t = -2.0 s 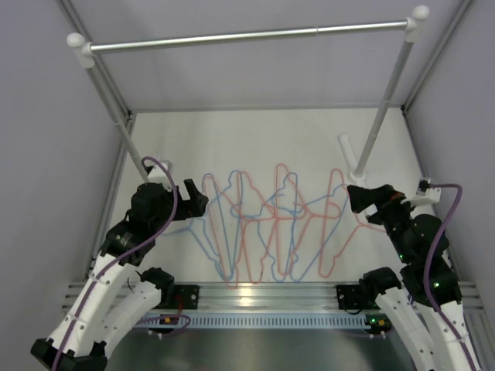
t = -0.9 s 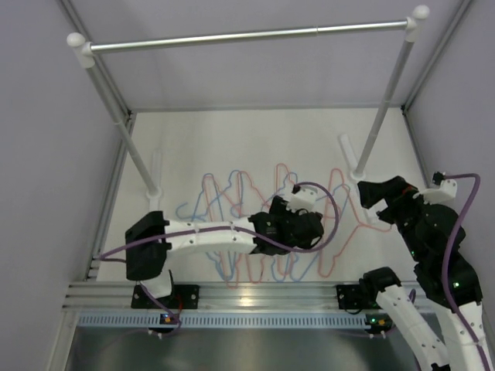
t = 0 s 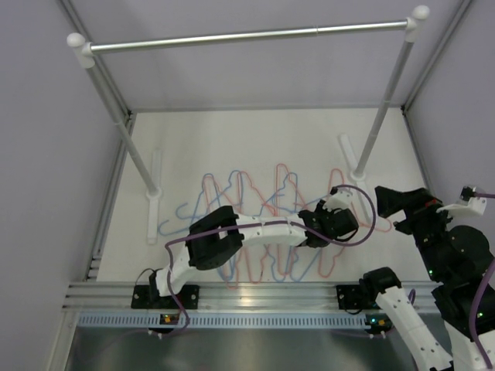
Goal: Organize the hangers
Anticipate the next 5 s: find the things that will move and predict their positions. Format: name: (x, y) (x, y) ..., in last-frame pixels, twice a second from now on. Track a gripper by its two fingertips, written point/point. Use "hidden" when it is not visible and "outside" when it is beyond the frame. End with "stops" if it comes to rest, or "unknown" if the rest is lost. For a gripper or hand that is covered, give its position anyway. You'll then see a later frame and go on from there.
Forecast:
pink wire hanger: (341, 223) (341, 223) (339, 223) (332, 219) (320, 210) (313, 206) (314, 207) stops
robot's left gripper: (317, 221)/(326, 225) (318, 223)/(324, 226) (322, 223)/(322, 223) (313, 222)/(313, 222) (302, 210)/(302, 210) (297, 204)/(297, 204) (300, 206)/(300, 206) (300, 207)/(300, 207) (300, 207)/(300, 207) (298, 210)/(298, 210) (295, 214)/(295, 214)
robot's right gripper: (379, 186)/(403, 198) (379, 186)/(403, 198) (378, 188)/(402, 200) (377, 190)/(401, 202) (358, 196)/(381, 208) (324, 222)/(340, 235) (317, 220)/(329, 233) (309, 215)/(319, 228) (306, 209)/(311, 221) (306, 213)/(308, 218) (310, 231)/(311, 232)

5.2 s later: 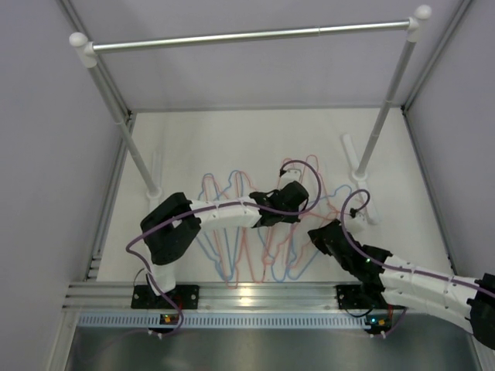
pink wire hanger: (316, 210) (321, 209) (327, 189) (344, 159) (358, 131) (358, 107) (360, 98) (368, 98) (366, 99) (366, 100) (367, 95)
robot's left gripper: (294, 214)/(294, 214) (282, 209)/(296, 211) (265, 189)/(280, 190) (243, 190)/(256, 190) (239, 191)/(253, 192) (240, 192)/(254, 193) (239, 192)/(253, 194) (239, 192)/(253, 193) (242, 195)/(257, 196) (261, 223)/(275, 228) (275, 239)/(285, 247)
robot's right gripper: (310, 232)/(310, 232) (315, 223)/(315, 223) (326, 195)/(327, 195) (341, 167)/(342, 167) (367, 136)/(367, 136) (352, 111)/(353, 111) (366, 96)/(367, 96) (366, 105)/(368, 105) (377, 116)/(395, 121) (381, 171)/(398, 179) (368, 188)/(384, 196)

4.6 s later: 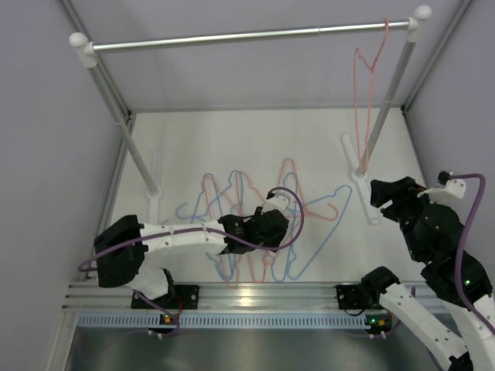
pink wire hanger: (292, 212) (292, 212) (292, 212) (291, 212) (291, 212) (291, 202) (294, 176) (310, 151) (325, 127) (335, 108) (339, 89)
robot's left gripper: (265, 232)/(278, 239) (278, 239)/(288, 246) (282, 236)/(290, 243) (286, 240)/(287, 240) (286, 233)/(286, 233) (283, 221)/(283, 221) (280, 197)/(280, 197) (287, 178)/(287, 178) (310, 155)/(310, 155) (319, 140)/(319, 140) (326, 120)/(326, 120)
robot's right gripper: (374, 180)/(391, 187) (366, 190)/(382, 198) (364, 193)/(379, 201) (363, 195)/(378, 203) (364, 195)/(379, 203) (379, 192)/(394, 200) (395, 193)/(409, 202) (395, 193)/(410, 202) (395, 191)/(410, 201) stops

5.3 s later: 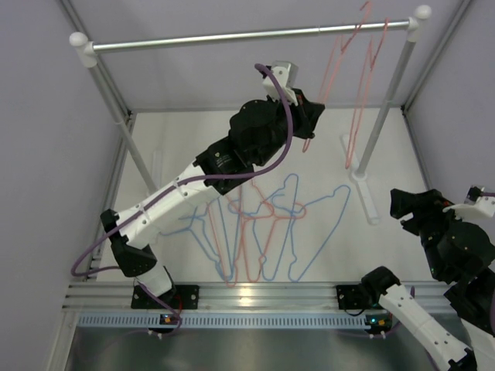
pink wire hanger: (332, 78) (345, 84) (350, 90) stops
pink wire hanger: (258, 223) (258, 223) (258, 223) (258, 223) (258, 223) (258, 223) (258, 223) (258, 223) (260, 222) (265, 204) (270, 171)
robot's left gripper: (322, 105)/(322, 105) (332, 111)/(332, 111) (335, 116)/(335, 116) (328, 128)/(339, 131) (271, 126)/(287, 130) (248, 208)/(258, 211) (258, 230)/(269, 234) (266, 231)/(275, 235) (275, 229)/(275, 229) (270, 223)/(270, 223) (260, 178)/(260, 178)
robot's right gripper: (395, 189)/(412, 198) (395, 189)/(412, 198) (395, 189)/(412, 198) (395, 189)/(412, 198) (395, 191)/(412, 200) (390, 197)/(408, 206) (387, 199)/(405, 209) (389, 200)/(406, 210) stops

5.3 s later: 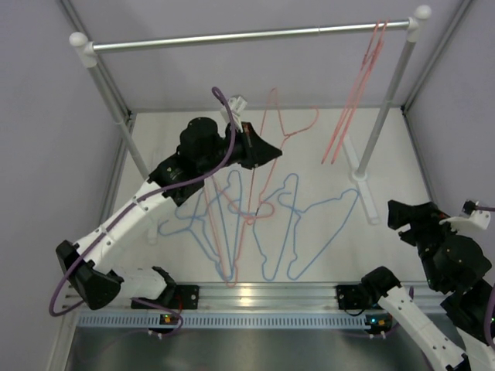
pink wire hanger: (360, 93) (362, 94) (361, 94) (361, 93) (359, 90) (363, 91) (369, 94) (370, 94) (370, 95) (366, 97) (371, 97)
pink wire hanger: (351, 93) (352, 93) (353, 93) (353, 93) (356, 90) (357, 91) (359, 93) stops
pink wire hanger: (273, 149) (301, 120) (321, 108) (332, 98) (344, 91) (347, 89) (346, 88) (346, 90) (357, 92) (354, 96) (351, 93)
robot's left gripper: (280, 152)/(280, 152) (310, 116)/(310, 116) (326, 107)/(326, 107) (337, 94)/(337, 94) (348, 87)/(348, 87) (350, 80)/(350, 80) (349, 78)/(349, 78) (349, 81)/(350, 79) (338, 103)/(342, 98) (271, 157)/(280, 157) (234, 228)/(245, 228)
robot's right gripper: (392, 200)/(409, 209) (396, 198)/(413, 207) (398, 197)/(415, 206) (402, 198)/(420, 207) (411, 198)/(428, 208) (417, 200)/(434, 210) (419, 200)/(437, 210) (420, 202)/(438, 212) (424, 203)/(441, 214) (413, 205)/(432, 217) (398, 207)/(418, 219)

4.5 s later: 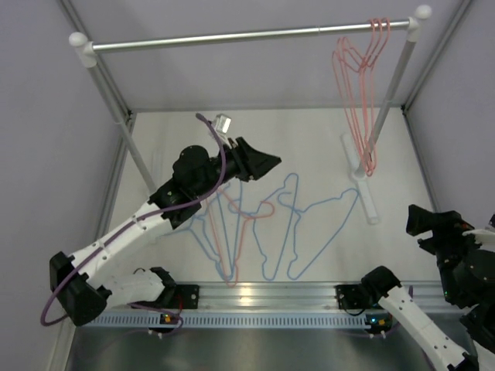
pink wire hanger: (230, 226) (230, 226) (230, 226) (230, 226) (230, 226) (230, 226) (230, 226) (232, 226) (234, 226) (265, 184) (295, 135)
robot's left gripper: (271, 157)/(280, 157) (234, 228)/(245, 228) (231, 233)/(241, 235) (236, 234)/(245, 236) (237, 234)/(245, 235) (237, 232)/(246, 234) (239, 234)/(246, 236) (245, 233)/(248, 234) (246, 233)/(246, 233) (266, 204)/(266, 204) (317, 124)/(317, 124)
robot's right gripper: (413, 205)/(432, 217) (398, 207)/(418, 219) (396, 207)/(415, 218) (396, 207)/(415, 219) (397, 208)/(416, 219) (397, 208)/(416, 219) (397, 208)/(416, 219) (396, 208)/(416, 219) (396, 208)/(415, 219) (396, 207)/(415, 219) (395, 202)/(415, 213)

